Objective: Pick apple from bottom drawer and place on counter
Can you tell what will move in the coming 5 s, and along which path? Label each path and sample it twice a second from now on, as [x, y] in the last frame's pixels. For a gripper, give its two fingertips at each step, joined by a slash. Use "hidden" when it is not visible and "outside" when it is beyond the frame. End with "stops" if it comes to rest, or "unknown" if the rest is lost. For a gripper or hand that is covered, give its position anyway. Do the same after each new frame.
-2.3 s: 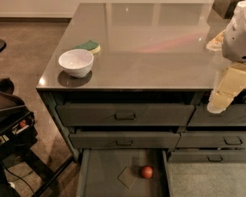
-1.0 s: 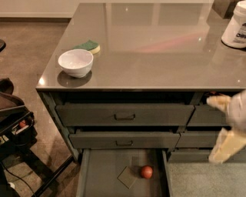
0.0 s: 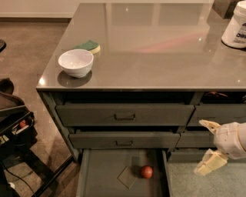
robot gripper: [199, 122]/[196, 172] [187, 128]/[182, 174] [177, 135]/[172, 177] [171, 140]/[166, 179] [169, 145]/[161, 181] [164, 154]/[154, 186] [162, 158]/[150, 188] [158, 159]/[148, 189] [153, 161]/[143, 189] [153, 161]/[143, 189] [151, 159]/[141, 186]

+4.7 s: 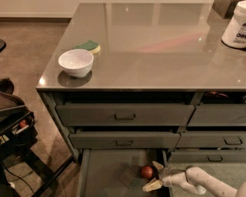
robot gripper: [153, 162]/[143, 189] [150, 157]/[140, 184] [150, 155]/[139, 181] [150, 155]/[139, 181] [150, 155]/[137, 180] [149, 157]/[136, 181] [150, 158]/[137, 183] [146, 161]/[137, 178] [144, 162]/[138, 174] [143, 164]/[138, 174] [144, 162]/[140, 173]

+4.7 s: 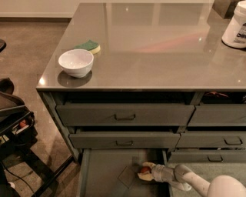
red apple: [146, 171] [149, 169] [153, 169] [156, 168] [160, 168] [166, 160] [173, 152] [175, 149] [178, 140] [179, 128] [180, 115]
robot gripper: [143, 164]/[138, 174] [145, 161]/[141, 172] [148, 160]/[145, 172] [152, 159]/[147, 172] [155, 158]/[150, 172] [161, 149]/[156, 165] [166, 140]/[161, 158] [167, 137]/[162, 156] [168, 127]/[164, 149] [168, 115]/[165, 138] [168, 103]/[165, 127]

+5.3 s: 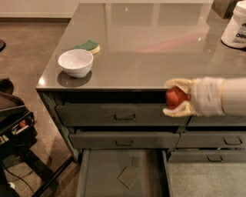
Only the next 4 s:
red apple: [178, 98] [165, 65] [153, 49] [141, 43] [135, 43] [132, 45] [130, 44] [130, 51] [131, 57]
robot gripper: [165, 85]/[163, 110] [153, 51]/[156, 80] [140, 36]/[145, 66] [127, 30]/[133, 60] [121, 31]/[129, 59] [119, 34]/[127, 60] [117, 33]/[125, 59] [117, 40]/[124, 65] [116, 47]/[123, 71]

